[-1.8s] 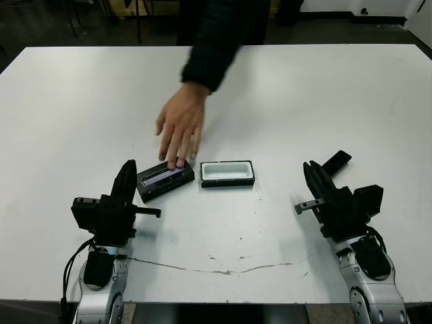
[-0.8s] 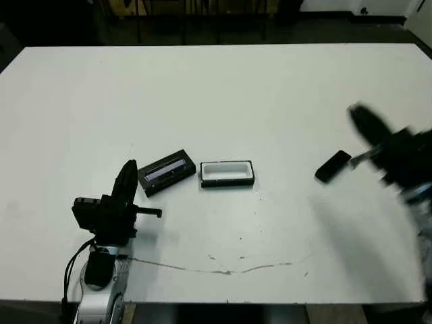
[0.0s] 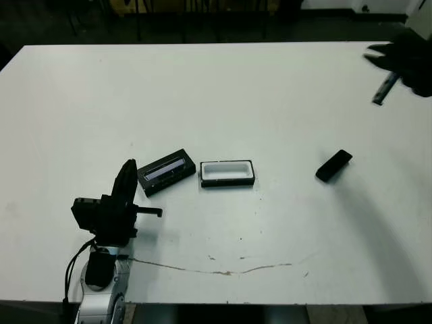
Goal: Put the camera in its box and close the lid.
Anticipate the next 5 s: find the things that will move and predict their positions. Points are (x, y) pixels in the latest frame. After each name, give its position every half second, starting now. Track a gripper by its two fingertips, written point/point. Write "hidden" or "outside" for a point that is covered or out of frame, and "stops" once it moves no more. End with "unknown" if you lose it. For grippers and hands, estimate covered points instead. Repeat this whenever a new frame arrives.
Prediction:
slim black camera: (333, 166) (333, 166) (333, 166) (333, 166) (334, 168) (331, 174) (329, 183) (327, 188) stops
right gripper: (363, 55)/(367, 47) (338, 103)/(341, 97) (331, 129)/(334, 124) (331, 139)/(333, 134) (336, 150)/(338, 145) (338, 161)/(340, 155) (341, 175)/(343, 169) (341, 187)/(340, 180) (337, 194)/(337, 188) (350, 164)/(354, 157) (342, 179)/(353, 163)

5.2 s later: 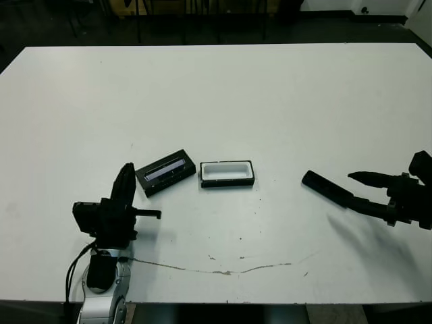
slim black camera: (327, 188) (327, 188) (327, 188) (328, 186) (319, 167) (306, 144) (294, 120) (258, 135) (233, 152) (236, 156) (236, 162)
right gripper: (333, 198)/(348, 176) (331, 209)/(354, 173) (323, 210)/(347, 179) (323, 196)/(341, 178) (314, 176)/(329, 160) (304, 155)/(316, 138) (293, 134)/(302, 116) (260, 147)/(264, 128) (238, 162)/(238, 143) (242, 166)/(240, 148) (242, 172)/(240, 154)

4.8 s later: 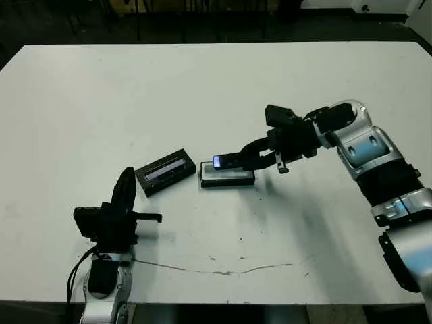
slim black camera: (236, 160) (235, 166) (230, 169) (226, 169) stops
left gripper: (128, 167)/(133, 167) (129, 168)/(134, 168) (131, 168)/(136, 168) (131, 170)/(136, 170) (131, 171)/(136, 171) (131, 171)/(136, 171) (133, 151)/(140, 157) (135, 117)/(148, 134) (140, 94)/(158, 121) (149, 113)/(173, 150) (147, 132)/(171, 167)
right gripper: (242, 169)/(240, 152) (240, 175)/(239, 158) (236, 177)/(235, 161) (231, 176)/(231, 160) (240, 180)/(233, 160) (256, 166)/(249, 129) (277, 147)/(277, 110) (303, 135)/(310, 112) (325, 124)/(337, 114) (332, 121)/(338, 116) (331, 124)/(337, 119)

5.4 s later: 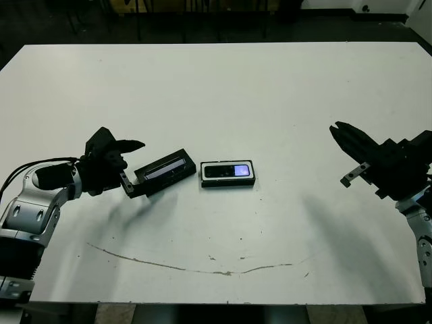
black box lid: (165, 173) (166, 171) (168, 170) (169, 168) (166, 160) (183, 133) (200, 155) (210, 167) (220, 171) (225, 171) (212, 141)
left gripper: (145, 144)/(169, 180) (149, 150)/(170, 181) (153, 155)/(170, 182) (157, 161)/(170, 183) (153, 155)/(165, 177) (168, 126)/(180, 151) (187, 143)/(197, 168) (197, 154)/(204, 181) (206, 157)/(210, 185) (211, 157)/(216, 185) (197, 132)/(206, 160)
right gripper: (330, 127)/(336, 122) (331, 127)/(337, 122) (332, 127)/(337, 122) (333, 127)/(338, 122) (332, 128)/(337, 124) (325, 136)/(331, 132) (322, 141)/(327, 137) (322, 143)/(327, 139) stops

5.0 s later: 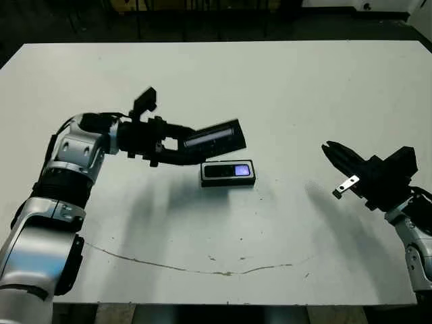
black box lid: (212, 141) (212, 151) (216, 161) (216, 164) (217, 167) (224, 169) (231, 171) (233, 172) (229, 172) stops
left gripper: (197, 132)/(206, 160) (198, 143)/(206, 168) (201, 153)/(209, 177) (201, 156)/(210, 181) (203, 158)/(212, 185) (209, 159)/(217, 187) (217, 158)/(223, 188) (218, 157)/(223, 189) (213, 155)/(215, 190) (198, 152)/(200, 192) (134, 136)/(156, 168)
right gripper: (322, 145)/(327, 141) (321, 149)/(326, 145) (320, 151)/(325, 147) (319, 152)/(324, 149) (319, 153)/(324, 150) (320, 154)/(324, 150) (320, 154)/(325, 150) (320, 155)/(325, 152) (319, 156)/(324, 153) (318, 157)/(323, 153) (314, 157)/(319, 154)

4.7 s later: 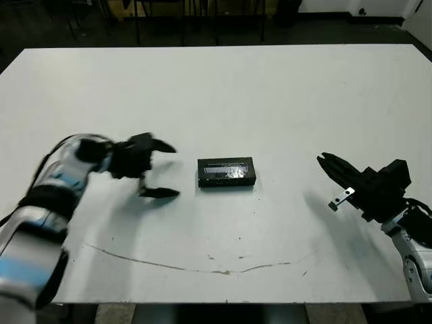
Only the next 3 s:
left gripper: (178, 151)/(180, 193) (105, 126)/(140, 151) (203, 104)/(223, 112) (213, 144)/(217, 144) (228, 153)/(233, 155) (223, 150)/(227, 152) (191, 129)/(195, 131)

